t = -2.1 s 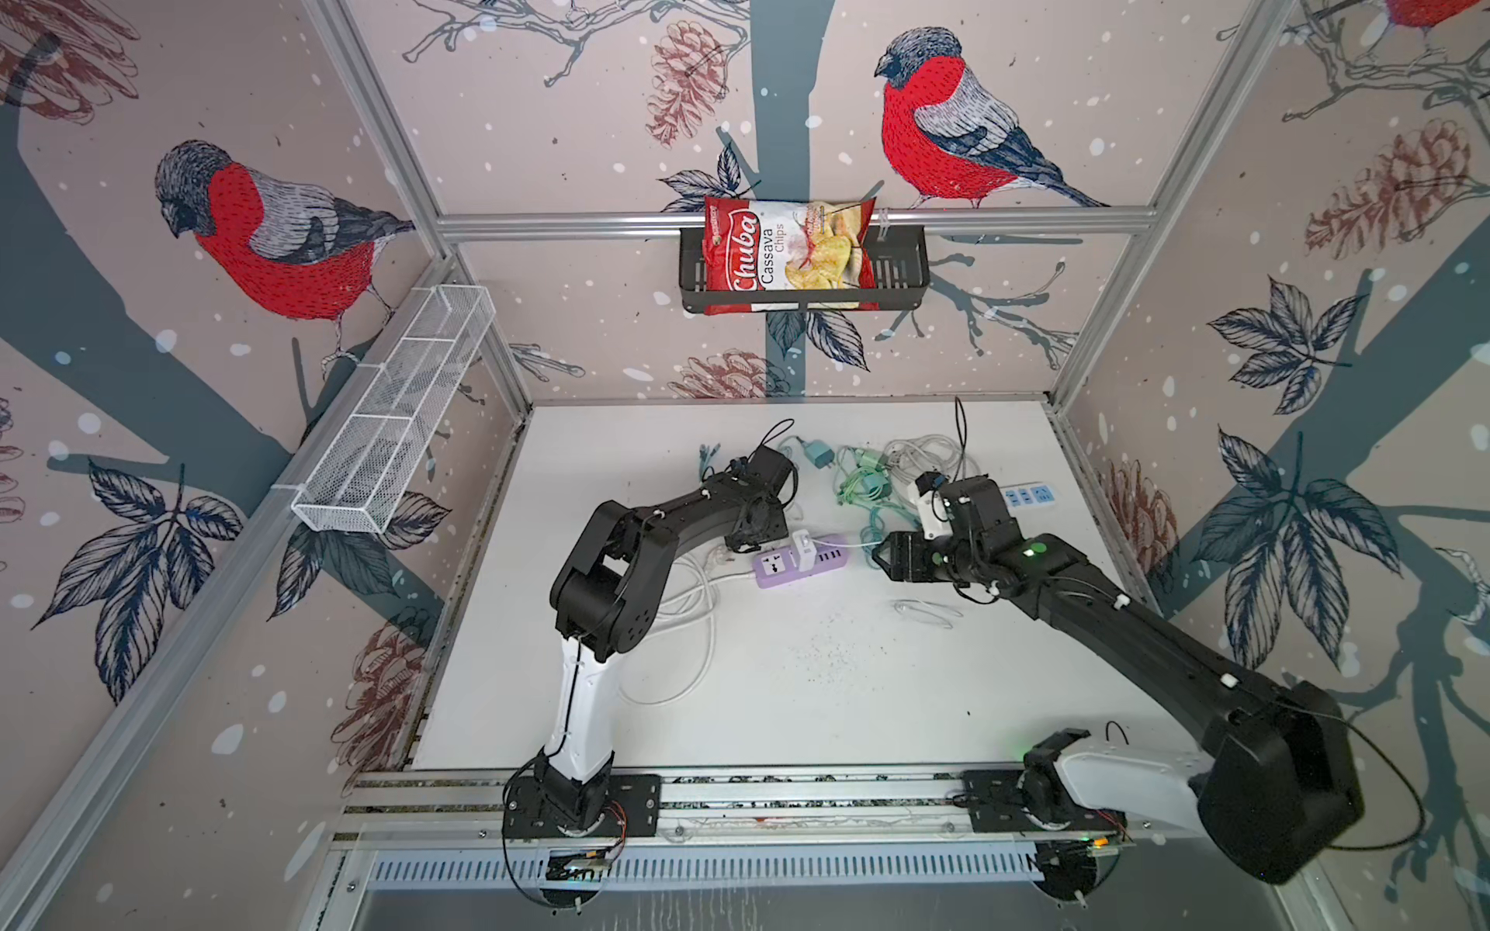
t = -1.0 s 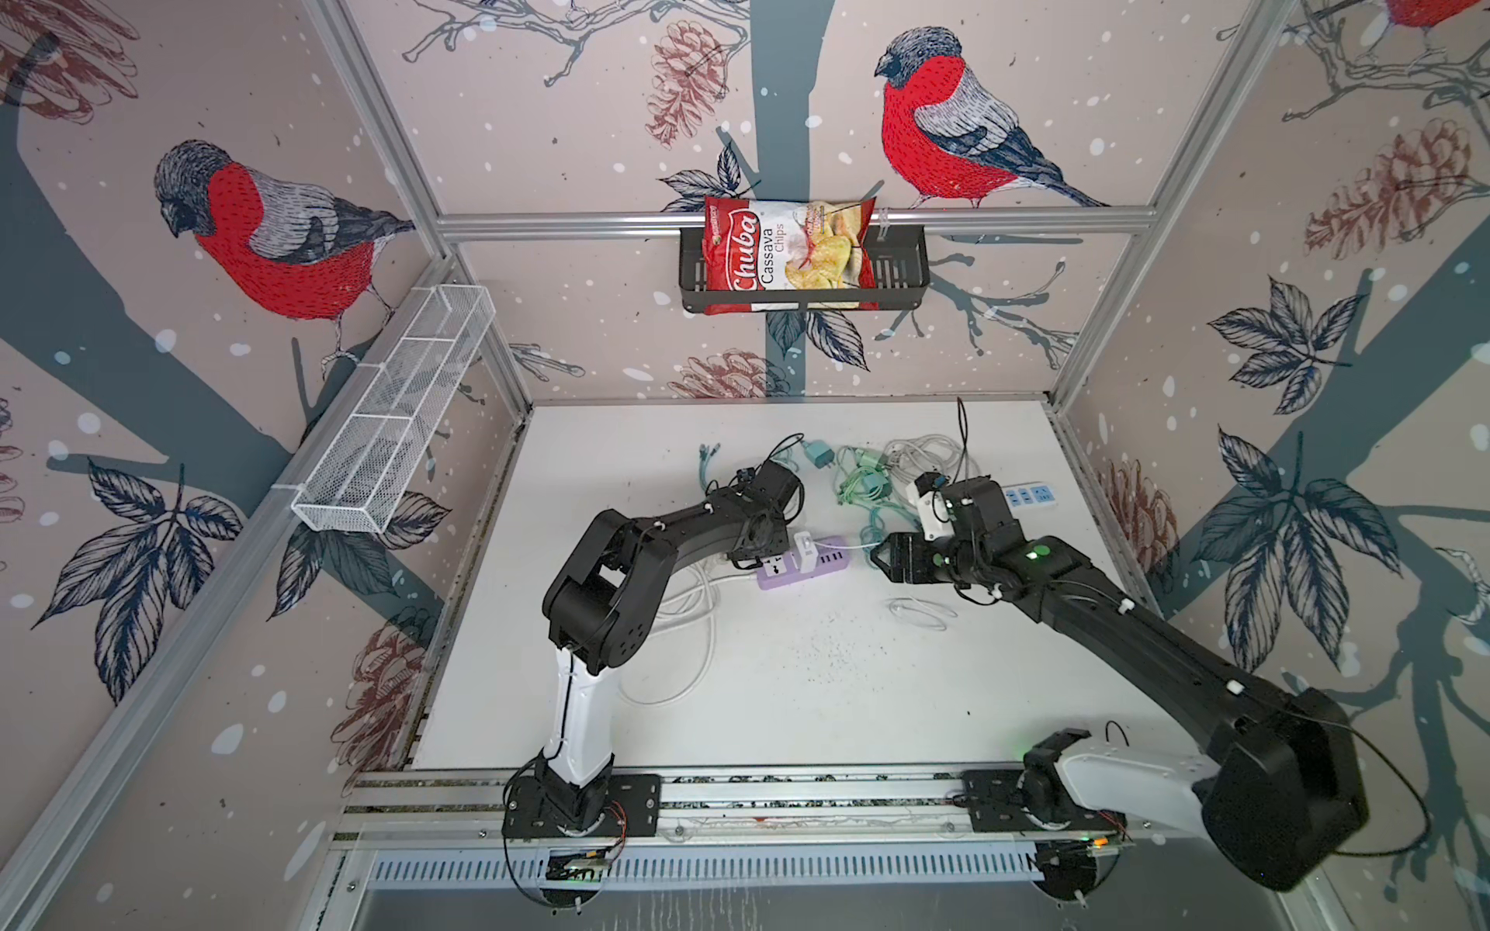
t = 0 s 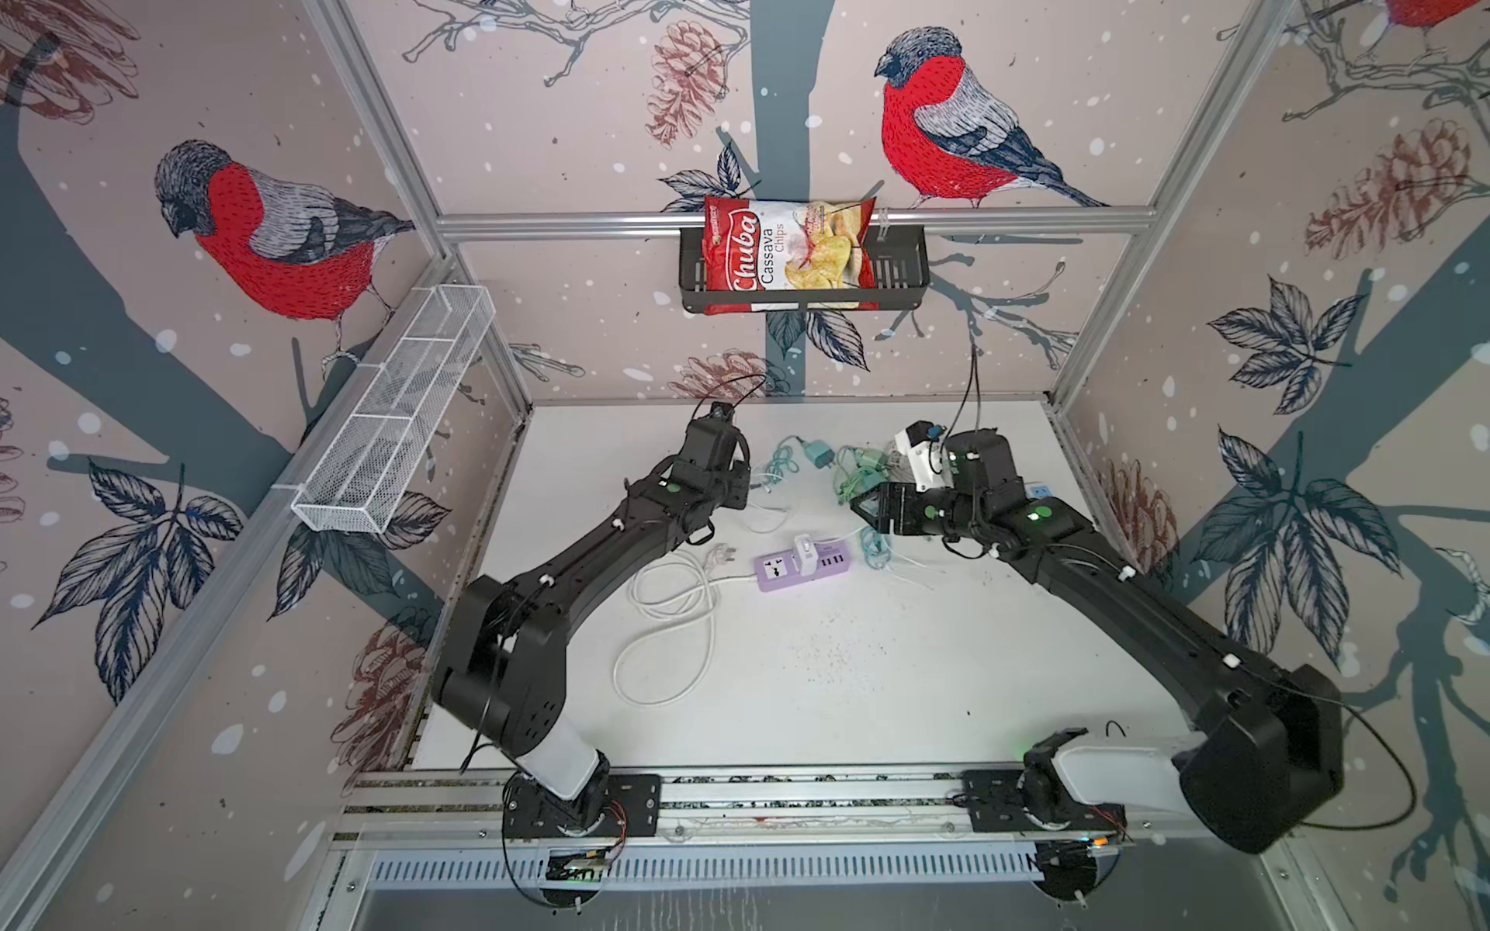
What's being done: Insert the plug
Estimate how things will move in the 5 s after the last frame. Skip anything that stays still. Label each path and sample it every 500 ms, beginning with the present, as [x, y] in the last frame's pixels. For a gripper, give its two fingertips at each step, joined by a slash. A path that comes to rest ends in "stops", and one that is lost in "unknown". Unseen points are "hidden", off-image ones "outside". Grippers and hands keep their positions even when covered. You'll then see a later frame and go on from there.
white charger plug: hidden [762, 442] [767, 442] [769, 442] [767, 449] [767, 465] [771, 479] [771, 488] [771, 493] [771, 493] [805, 473]
robot's left gripper: [715, 468]/[741, 472] [749, 451]/[773, 461] [755, 455]/[778, 466] [759, 455]/[782, 466] [751, 451]/[774, 462] [746, 482]/[768, 499] [757, 482]/[778, 502] [763, 484]/[782, 505] [764, 486]/[783, 507] [767, 485]/[786, 506] [756, 473]/[784, 502]
robot's right gripper: [853, 503]/[884, 504] [865, 486]/[898, 489] [872, 574]/[908, 583] [882, 621]/[924, 633] [849, 509]/[887, 516] [793, 470]/[819, 466] [790, 481]/[816, 469] [778, 484]/[800, 471] [777, 489]/[791, 480] [778, 492]/[785, 487] [799, 462]/[808, 458]

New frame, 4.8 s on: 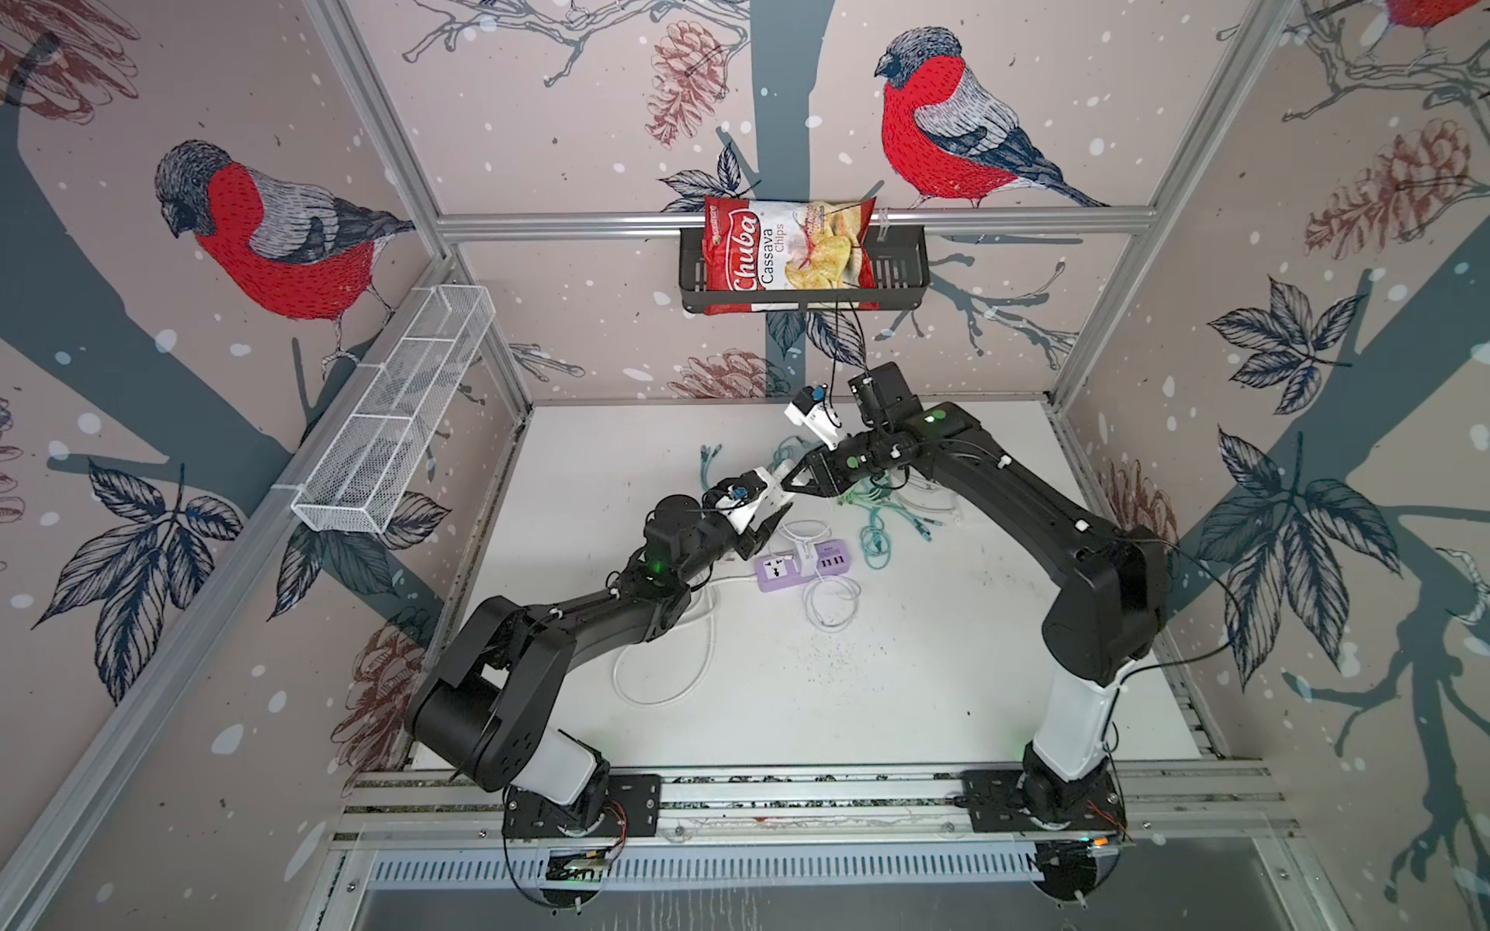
purple power strip: [801, 563] [801, 563] [801, 563] [801, 563] [801, 563] [800, 563] [791, 565] [782, 561] [777, 569] [772, 577] [771, 584]
white charger plug: [773, 491] [869, 436] [955, 390] [898, 478] [868, 497] [824, 493] [794, 494] [790, 500] [796, 530] [798, 545] [778, 524]
robot's left gripper: [765, 477]/[790, 504] [714, 472]/[752, 493] [694, 491]/[736, 506] [739, 552]/[773, 563] [719, 582]/[751, 582] [712, 617]/[732, 613] [677, 609]/[694, 600] [674, 560]/[688, 552] [688, 548]/[700, 543] [709, 551]/[721, 546] [707, 566]/[720, 562]
robot's right gripper: [784, 485]/[792, 480] [839, 424]/[850, 423] [956, 379]/[971, 381] [897, 477]/[910, 477] [863, 505]/[876, 504] [823, 498]/[835, 494] [794, 501]/[804, 495] [791, 505]/[801, 499] [797, 535]/[808, 530] [799, 566]/[810, 560] [775, 502]/[787, 497]

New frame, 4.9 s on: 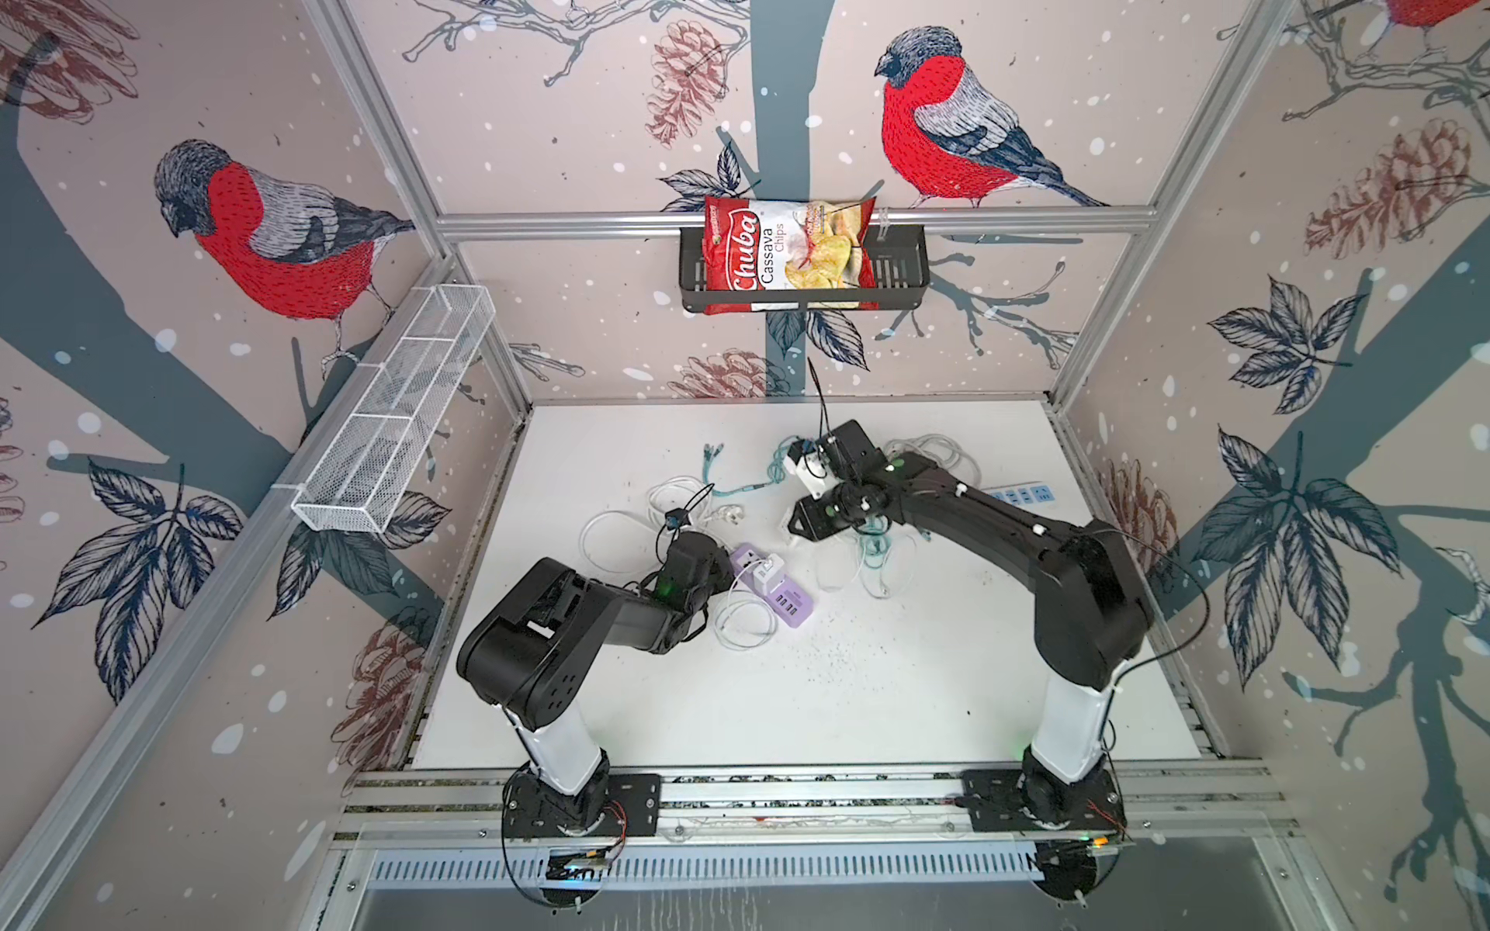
purple power strip: [771, 584] [771, 584] [771, 584] [771, 584] [771, 584] [771, 584] [771, 584] [770, 585] [768, 589] [760, 590] [732, 583]
white charger plug: [791, 526] [743, 517] [741, 529] [739, 538] [739, 542] [744, 542] [747, 548] [747, 551] [744, 555] [738, 558] [712, 553]
robot's left gripper: [714, 560]/[727, 556] [680, 570]/[693, 565] [661, 584]/[675, 579] [661, 584]/[675, 579] [661, 584]/[675, 579] [663, 585]/[676, 580] [665, 584]/[678, 580] [666, 581]/[679, 576] [666, 576]/[679, 571] [635, 560]/[654, 552] [587, 559]/[622, 541]
robot's right gripper: [789, 529]/[800, 524] [746, 518]/[757, 510] [753, 540]/[763, 530] [744, 540]/[755, 530] [742, 546]/[753, 536] [748, 545]/[759, 536] [751, 548]/[761, 539] [749, 550]/[760, 541] [747, 558]/[758, 549] [741, 562]/[752, 554] [702, 548]/[713, 540]

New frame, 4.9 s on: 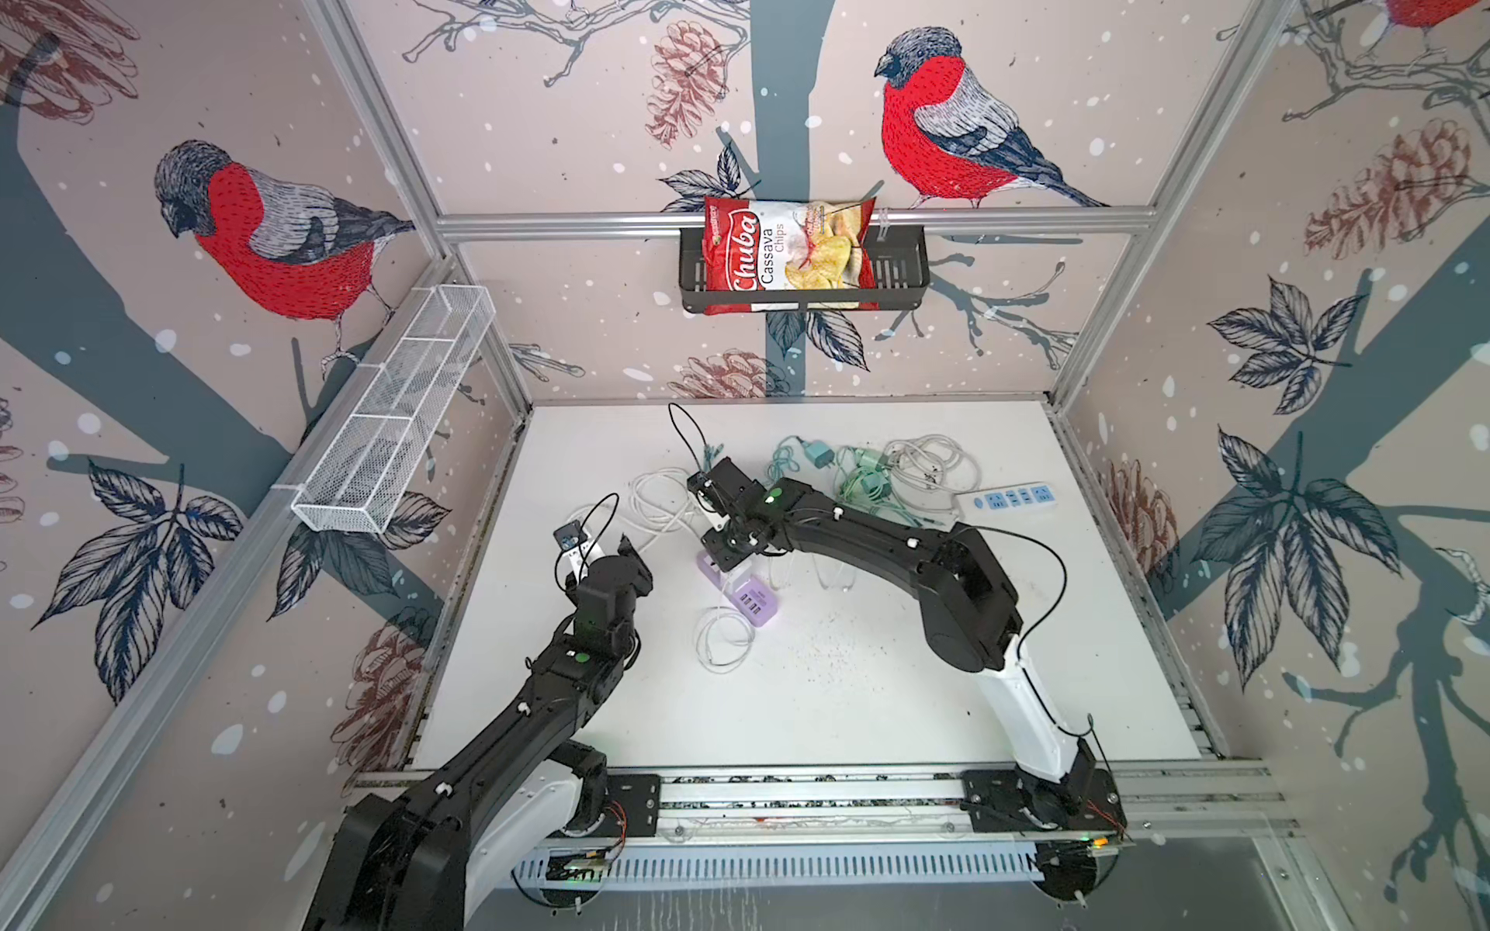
purple power strip: [738, 587] [709, 567] [705, 567] [705, 568] [704, 567] [700, 566] [696, 566] hidden hidden hidden hidden
white charger plug: [717, 556] [692, 541] [689, 541] [689, 542] [688, 541] [682, 535] [680, 535] hidden [610, 545] stops
white and blue power strip: [1006, 498] [1006, 498] [1006, 498] [1006, 498] [1006, 498] hidden hidden [1006, 498] [1006, 498] [991, 520] [977, 541]
robot's left gripper: [592, 557]/[625, 540] [567, 563]/[604, 538] [568, 574]/[606, 549] [601, 558]/[642, 538] [697, 520]/[736, 517] [807, 536]/[840, 544] [763, 551]/[792, 549] [699, 554]/[729, 545] [657, 569]/[687, 555] [679, 545]/[708, 535] [686, 534]/[715, 526]
robot's right gripper: [715, 557]/[726, 548] [675, 530]/[687, 522] [658, 534]/[686, 513] [697, 502]/[731, 480] [813, 471]/[852, 463] [905, 473]/[945, 480] [968, 464]/[1007, 483] [1016, 468]/[1054, 494] [1011, 472]/[1049, 495] [1007, 480]/[1044, 499] [1000, 518]/[1042, 536]

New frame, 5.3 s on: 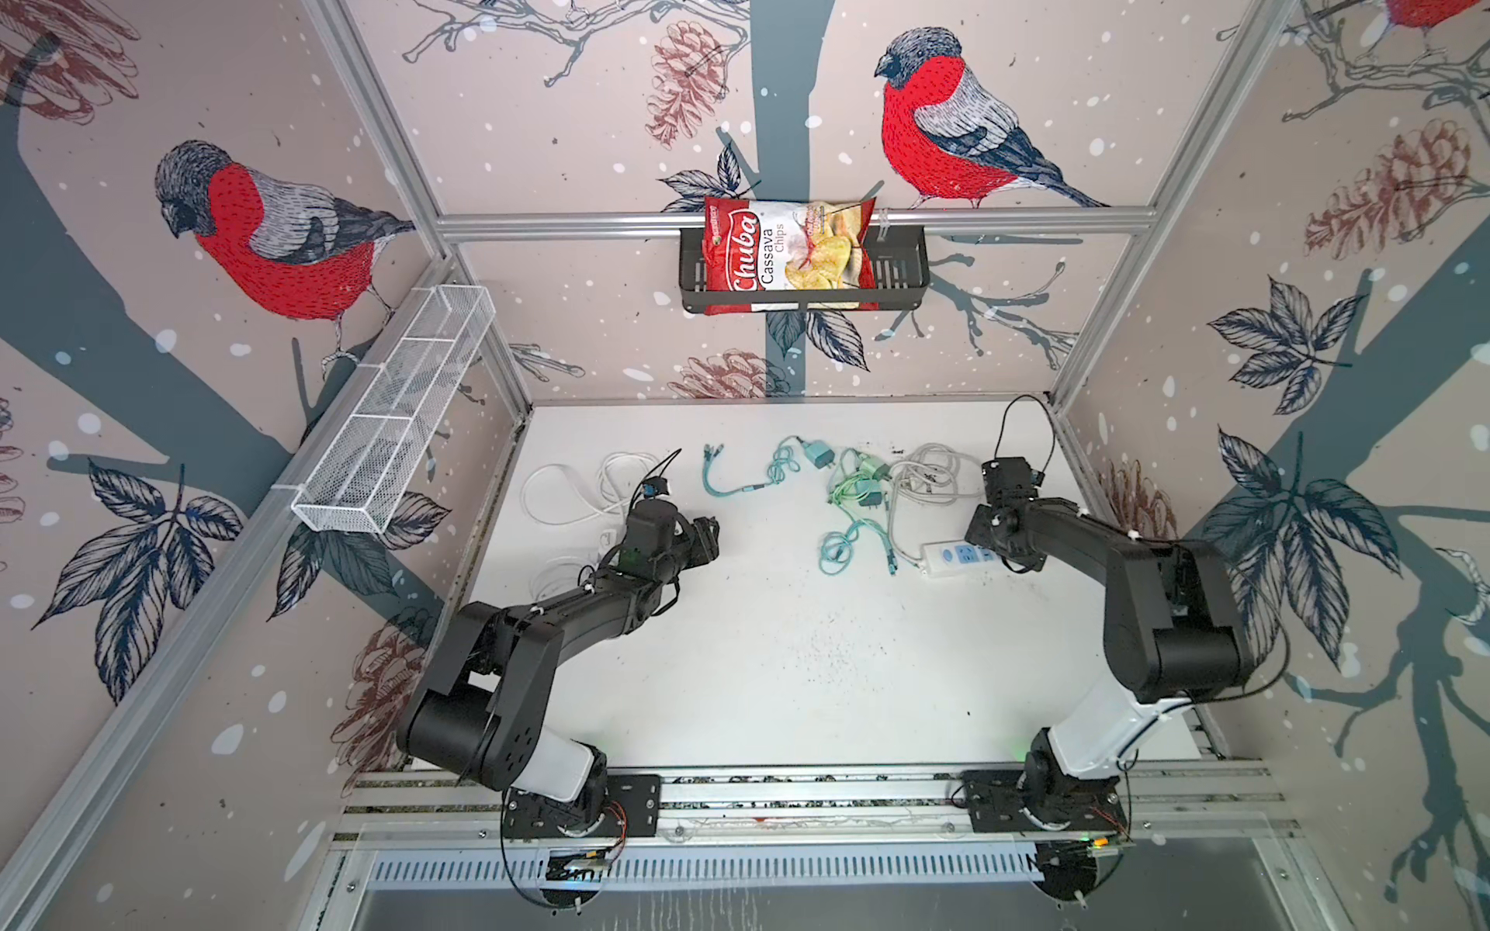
white and blue power strip: [968, 554] [964, 568] [964, 573] [965, 587] [946, 611] [862, 645] [823, 639] [822, 640] [822, 640] hidden hidden
robot's left gripper: [687, 532]/[717, 525] [701, 529]/[730, 523] [716, 527]/[745, 522] [749, 545]/[778, 543] [772, 558]/[800, 558] [772, 576]/[799, 576] [755, 597]/[787, 599] [799, 628]/[842, 642] [811, 633]/[848, 653] [819, 630]/[842, 657] [824, 604]/[845, 633]
robot's right gripper: [981, 541]/[1025, 559] [922, 570]/[965, 589] [977, 534]/[1016, 559] [956, 531]/[994, 549] [928, 578]/[968, 593] [856, 591]/[892, 603] [817, 572]/[851, 582] [855, 552]/[890, 563] [878, 504]/[912, 514] [849, 493]/[882, 498] [851, 498]/[884, 503]

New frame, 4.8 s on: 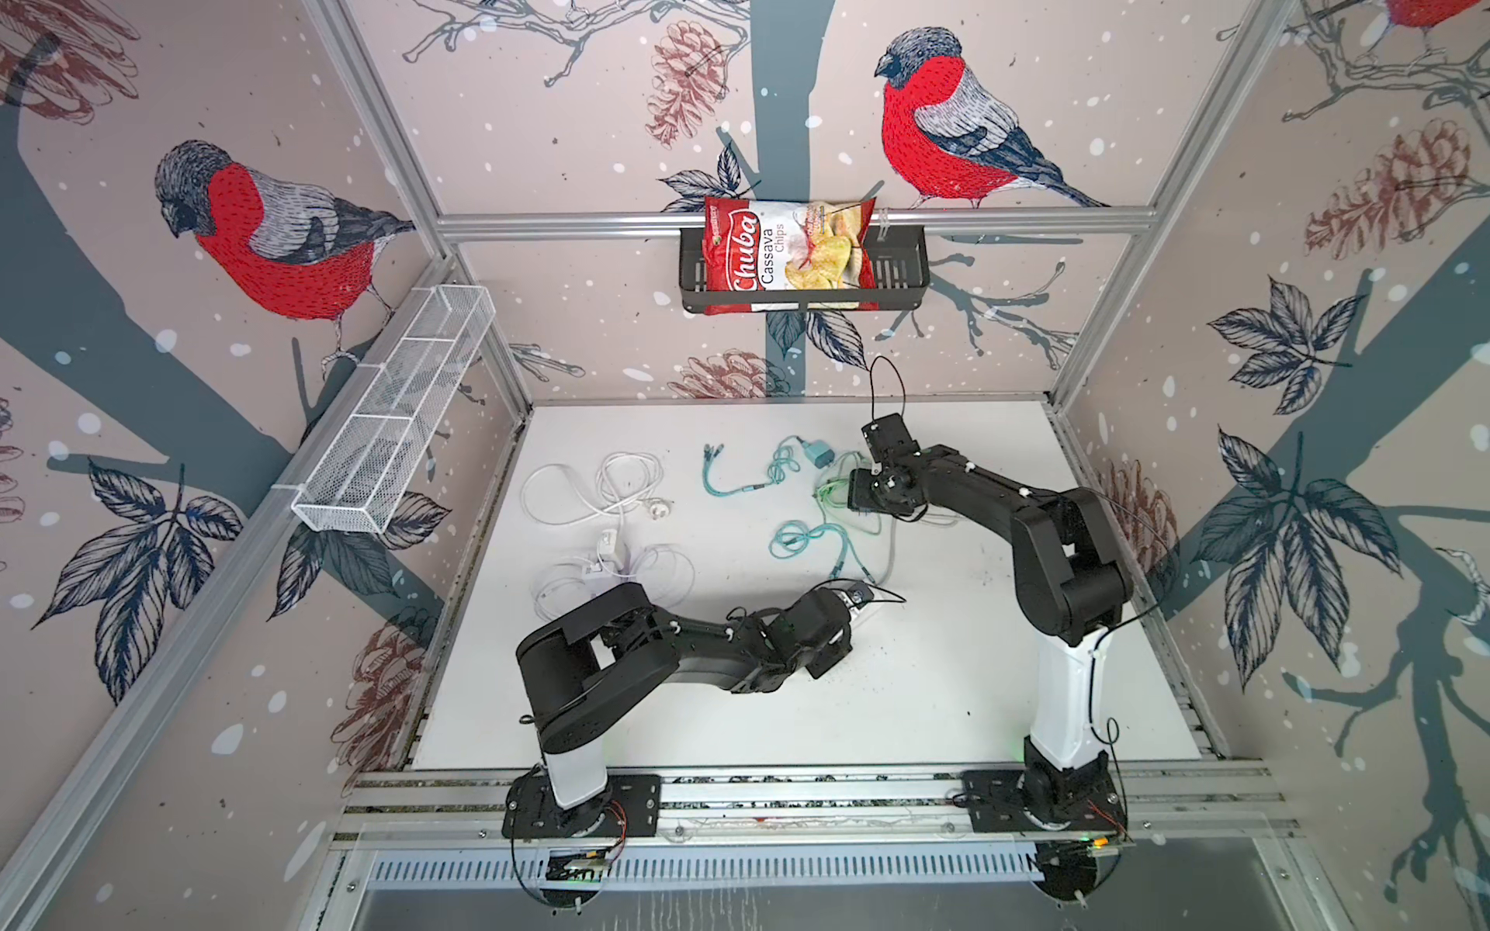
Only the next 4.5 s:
teal charger plug with cable: [864, 503] [864, 503] [864, 503] hidden hidden [852, 498] [852, 498] [846, 471] [813, 430] [776, 446]
robot's left gripper: [823, 612]/[843, 639] [824, 599]/[847, 630] [820, 565]/[849, 597] [884, 497]/[905, 514] [860, 493]/[881, 505] [831, 492]/[855, 500] [835, 492]/[854, 498] [842, 460]/[863, 469] [792, 420]/[816, 431] [754, 439]/[779, 452]
robot's right gripper: [851, 497]/[884, 502] [857, 495]/[891, 501] [869, 485]/[903, 495] [914, 490]/[947, 504] [938, 491]/[971, 508] [936, 492]/[969, 508] [936, 492]/[969, 509] [934, 487]/[965, 504] [940, 481]/[973, 498] [944, 489]/[978, 505]

